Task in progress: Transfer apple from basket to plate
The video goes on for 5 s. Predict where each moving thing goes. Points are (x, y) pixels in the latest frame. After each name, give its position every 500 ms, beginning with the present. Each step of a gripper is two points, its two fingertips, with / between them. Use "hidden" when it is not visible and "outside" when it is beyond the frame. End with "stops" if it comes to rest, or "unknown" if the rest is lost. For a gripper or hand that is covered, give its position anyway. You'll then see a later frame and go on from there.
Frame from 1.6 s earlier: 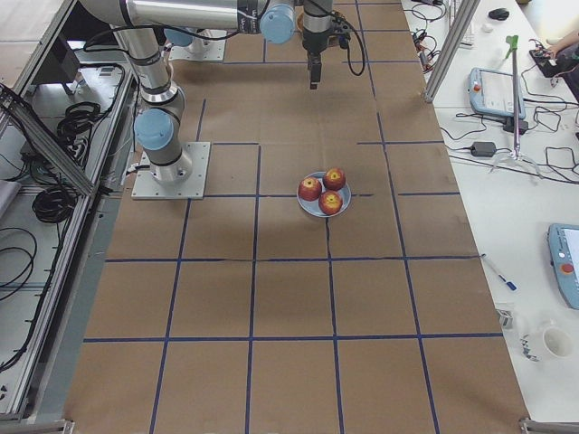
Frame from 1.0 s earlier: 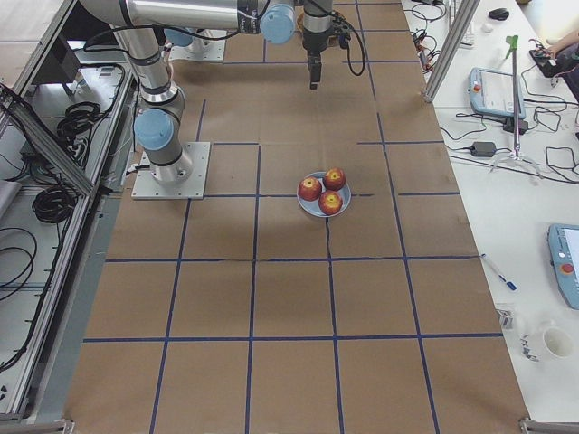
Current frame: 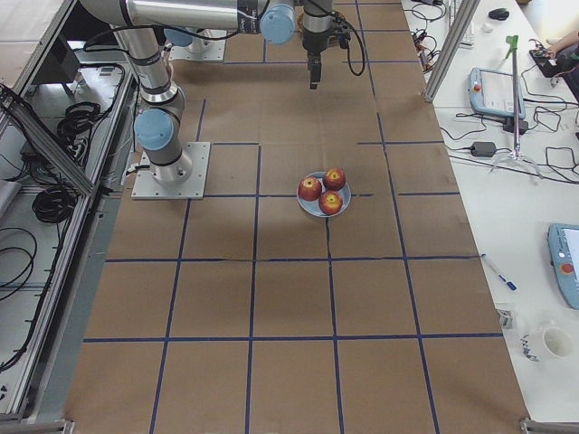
robot's left gripper: outside/(297, 7) outside/(294, 7) outside/(290, 4) outside/(300, 6) (326, 10)/(320, 19) (331, 18)/(325, 27) (328, 24)/(322, 33) (327, 26)/(323, 32) (330, 23)/(327, 30) (325, 47)/(324, 54) (320, 83)/(318, 91)

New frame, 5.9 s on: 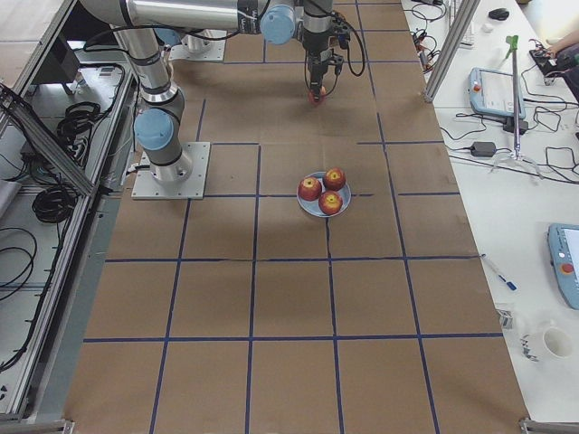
red-yellow apple: (317, 94) (317, 94) (317, 94) (317, 94) (317, 94) (317, 94) (317, 94) (317, 94) (319, 91) (323, 85) (325, 107)
robot's left gripper: (319, 90)/(317, 101) (322, 73)/(320, 86) (322, 24)/(317, 36) outside outside stops
robot's right gripper: (311, 71)/(313, 89) (311, 71)/(313, 88) (311, 70)/(313, 88) (313, 69)/(314, 87) (318, 62)/(318, 77) (319, 70)/(318, 85) (318, 83)/(318, 97) (318, 90)/(318, 103) (320, 90)/(319, 98) (325, 81)/(324, 90) (325, 107)/(326, 118)

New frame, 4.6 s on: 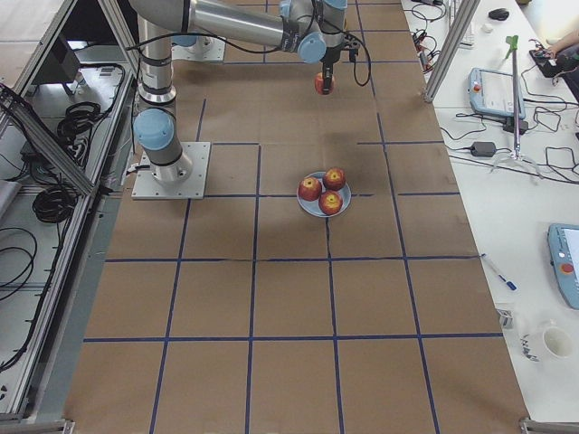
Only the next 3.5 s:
red-yellow apple: (324, 83) (325, 115) (326, 146) (327, 174) (327, 177) stops
robot's right gripper: (326, 84)/(325, 93) (326, 115)/(326, 126) (327, 152)/(328, 165) (327, 173)/(329, 186) (325, 177)/(327, 190) (330, 173)/(333, 192) (334, 154)/(338, 175) (319, 105)/(322, 126)

